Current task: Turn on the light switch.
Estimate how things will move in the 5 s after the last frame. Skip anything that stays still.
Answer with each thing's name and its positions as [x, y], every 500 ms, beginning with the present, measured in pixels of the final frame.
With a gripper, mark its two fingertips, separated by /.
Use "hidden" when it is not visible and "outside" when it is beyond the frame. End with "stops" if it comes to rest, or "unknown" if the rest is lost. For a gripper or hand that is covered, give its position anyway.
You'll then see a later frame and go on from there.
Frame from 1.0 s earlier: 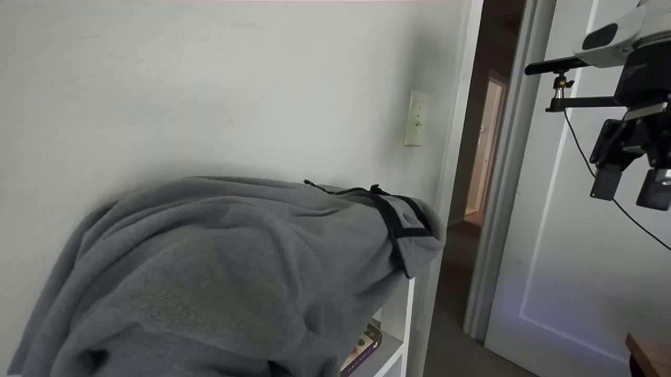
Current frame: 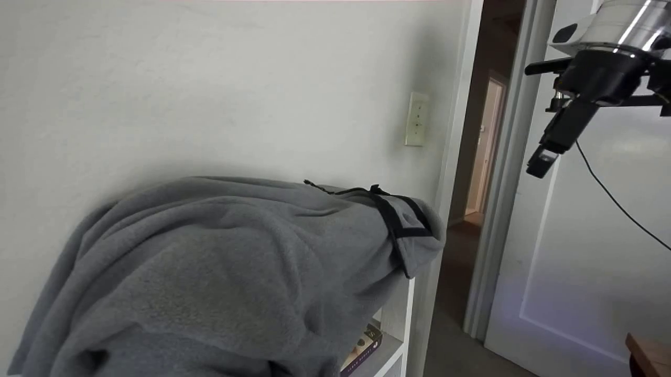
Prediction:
gripper: [532, 168]/[532, 175] [492, 160]/[478, 165] [468, 161]/[458, 163] [449, 152]/[448, 152] [447, 152]/[446, 152] [444, 147]/[443, 147] [427, 136]/[426, 136] [420, 132]/[419, 132] [419, 132]/[418, 132] [417, 108]/[416, 108] [424, 111]/[423, 111]

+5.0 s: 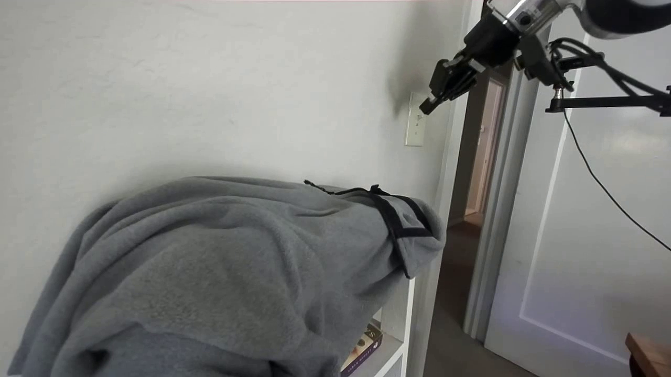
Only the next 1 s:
gripper: [424, 111]/[423, 111] [489, 90]/[488, 90] [517, 73]/[516, 72]

